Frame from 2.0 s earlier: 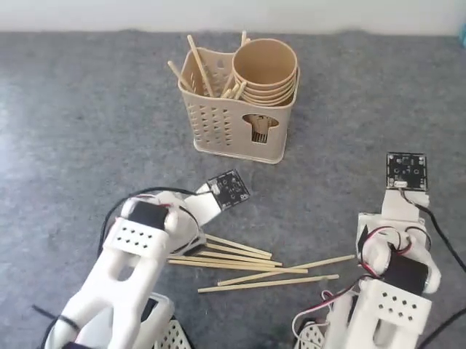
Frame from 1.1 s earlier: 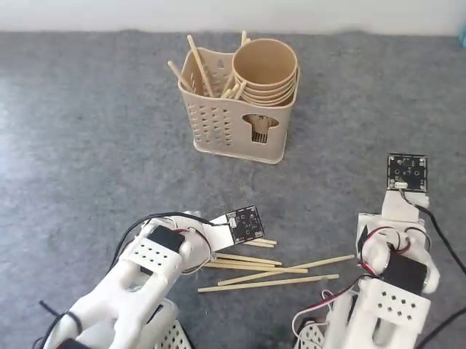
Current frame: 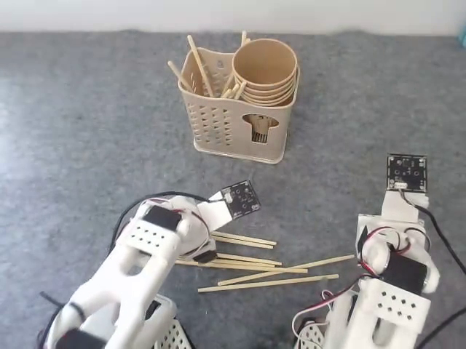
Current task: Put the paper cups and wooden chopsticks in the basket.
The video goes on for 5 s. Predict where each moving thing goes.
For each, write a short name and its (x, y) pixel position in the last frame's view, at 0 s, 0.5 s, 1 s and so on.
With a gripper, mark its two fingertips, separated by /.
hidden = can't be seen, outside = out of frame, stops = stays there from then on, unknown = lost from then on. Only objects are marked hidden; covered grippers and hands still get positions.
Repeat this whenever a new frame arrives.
wooden chopstick: (210, 232) (208, 225) (213, 239) (213, 210) (169, 131) (170, 57) (195, 46) (205, 76) stops
wooden chopstick: (207, 236) (206, 229) (210, 242) (210, 212) (168, 134) (169, 60) (193, 49) (203, 79) stops
left gripper: (186, 227)/(198, 253) (199, 224)/(202, 232) (202, 239)/(204, 246) (198, 214)/(203, 218) (161, 122)/(171, 121) (151, 22)/(164, 19) (180, 2)/(195, 2) (190, 12)/(232, 11) (138, 29)/(178, 20) (55, 127)/(96, 108) (28, 186)/(60, 168)
right gripper: (366, 246)/(387, 247) (366, 247)/(387, 249) (366, 247)/(387, 249) (348, 248)/(370, 249) (337, 250)/(359, 251) (335, 251)/(357, 252) (335, 251)/(357, 252) (335, 251)/(357, 252) (333, 252)/(355, 252) (315, 262)/(335, 253) (266, 269)/(280, 253)

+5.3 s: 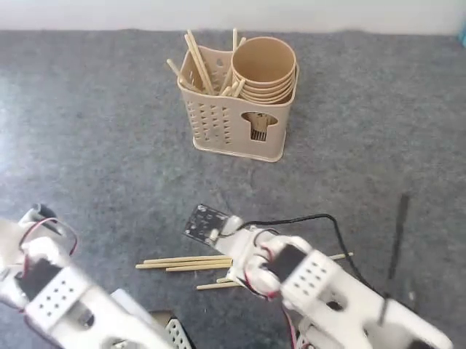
wooden chopstick: (212, 257) (212, 257) (212, 257) (211, 257) (209, 253) (206, 246) (206, 191) (224, 99) (228, 55) (223, 50) (233, 65)
wooden chopstick: (205, 262) (205, 262) (204, 262) (202, 263) (203, 257) (205, 252) stops
wooden chopstick: (235, 265) (235, 265) (235, 265) (234, 270) (234, 272) (231, 284) (223, 311) stops
wooden chopstick: (285, 268) (285, 268) (285, 268) (285, 268) (286, 272) (285, 280) (284, 289) stops
left gripper: (11, 222)/(38, 205) (13, 229)/(38, 211) (13, 229)/(37, 209) (13, 229)/(37, 209) (13, 229)/(37, 209) (13, 229)/(37, 209) (13, 229)/(37, 209) (14, 228)/(38, 208) (15, 225)/(40, 206) (17, 222)/(44, 203) (53, 219)/(83, 208)
right gripper: (237, 274)/(248, 253) (221, 271)/(230, 252) (221, 270)/(229, 252) (218, 271)/(225, 253) (218, 264)/(223, 251) (217, 256)/(220, 248) (214, 200)/(220, 194) (222, 98)/(233, 95) (220, 36)/(234, 33) (213, 15)/(231, 9) (260, 58)/(288, 55)

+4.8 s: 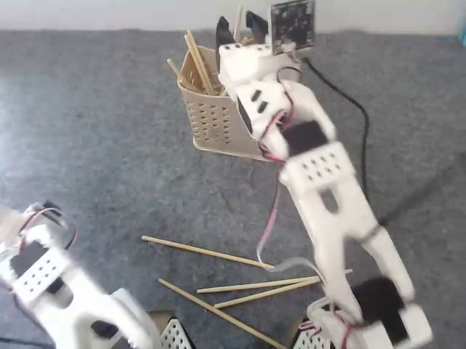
wooden chopstick: (233, 58) (232, 75) stops
wooden chopstick: (208, 252) (208, 252) (208, 252) (208, 252) (208, 252) (208, 248) (207, 229) (204, 200) (200, 159) (192, 102) (185, 45)
wooden chopstick: (222, 314) (222, 314) (222, 314) (222, 314) (222, 314) (224, 307) (225, 300) (225, 306) stops
left gripper: (20, 220)/(48, 202) (103, 217)/(135, 217) (155, 228)/(171, 257) (182, 236)/(186, 265) (186, 239)/(192, 265) (196, 240)/(201, 257) (204, 227)/(207, 233) (203, 196)/(207, 201) (196, 150)/(203, 153) (183, 80)/(192, 80) (169, 10)/(182, 7)
right gripper: (222, 17)/(248, 12) (317, 119)/(347, 120) (353, 204)/(379, 207) (355, 238)/(379, 246) (356, 240)/(380, 249) stops

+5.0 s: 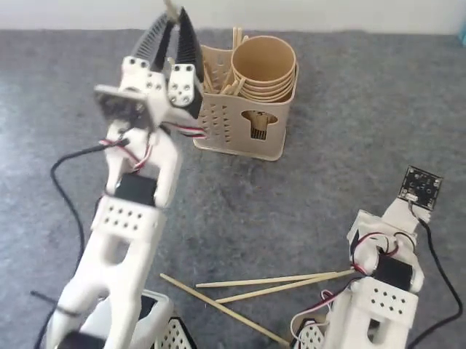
wooden chopstick: (185, 45) (204, 70) (217, 87) (220, 92) stops
wooden chopstick: (224, 309) (224, 309) (224, 309) (224, 309) (224, 309) (224, 309) (225, 309) (227, 308) (221, 225) (224, 114) (235, 31)
left gripper: (169, 10)/(182, 7) (190, 16)/(218, 18) (142, 50)/(189, 48) (59, 141)/(91, 126) (0, 233)/(0, 207) outside outside outside outside outside (36, 184)/(76, 166)
right gripper: (356, 241)/(380, 250) (354, 241)/(378, 249) (346, 244)/(370, 248) (291, 256)/(311, 248) (218, 276)/(230, 253) (187, 298)/(199, 278) (195, 301)/(204, 286) (197, 294)/(200, 289) (197, 205)/(203, 201) (216, 91)/(226, 88) (231, 5)/(244, 2)

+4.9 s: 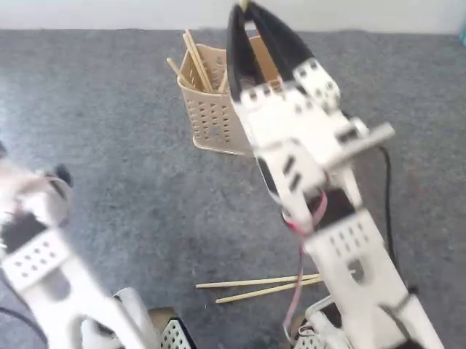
wooden chopstick: (239, 33) (221, 25) (220, 41) (219, 57) (218, 73) stops
wooden chopstick: (285, 286) (285, 286) (285, 286) (285, 286) (285, 286) (285, 286) (285, 286) hidden hidden hidden (234, 156)
wooden chopstick: (267, 280) (267, 280) (267, 280) (267, 280) (267, 280) hidden hidden hidden hidden (258, 276) (258, 275)
left gripper: (22, 182)/(62, 164) (90, 192)/(130, 175) (122, 201)/(160, 197) (154, 209)/(190, 218) (186, 218)/(219, 240) (229, 252)/(243, 281) (258, 274)/(260, 300) (266, 276)/(269, 287) (266, 269)/(268, 276) (257, 230)/(260, 236) (243, 173)/(248, 179)
right gripper: (237, 6)/(250, 2) (209, 0)/(219, 0) (266, 70)/(279, 74) (322, 141)/(339, 148) (379, 211)/(399, 222) (383, 243)/(400, 257) (390, 263)/(405, 279) (402, 267)/(415, 283) (405, 268)/(418, 284) (408, 270)/(421, 287) (409, 270)/(422, 287)

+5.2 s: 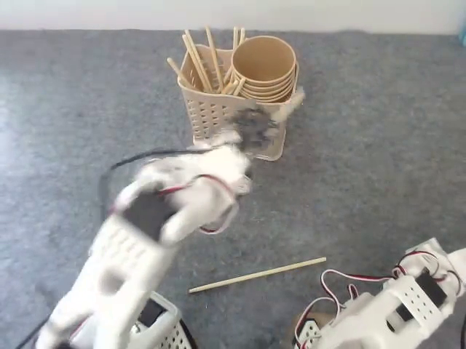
wooden chopstick: (234, 156) (206, 82) (200, 49) (214, 62) (221, 71) stops
left gripper: (237, 149)/(242, 154) (204, 68)/(215, 67) (193, 22)/(211, 22) (175, 12)/(209, 14) (103, 55)/(150, 47) (87, 122)/(130, 109) (79, 175)/(116, 159) (54, 207)/(85, 185) (38, 223)/(66, 201) stops
right gripper: (409, 270)/(422, 287) (409, 270)/(422, 287) (409, 270)/(422, 287) (404, 267)/(417, 284) (388, 255)/(405, 269) (337, 249)/(355, 247) (281, 264)/(294, 245) (241, 290)/(246, 265) (230, 289)/(234, 270) (233, 287)/(234, 280) (229, 276)/(231, 268)

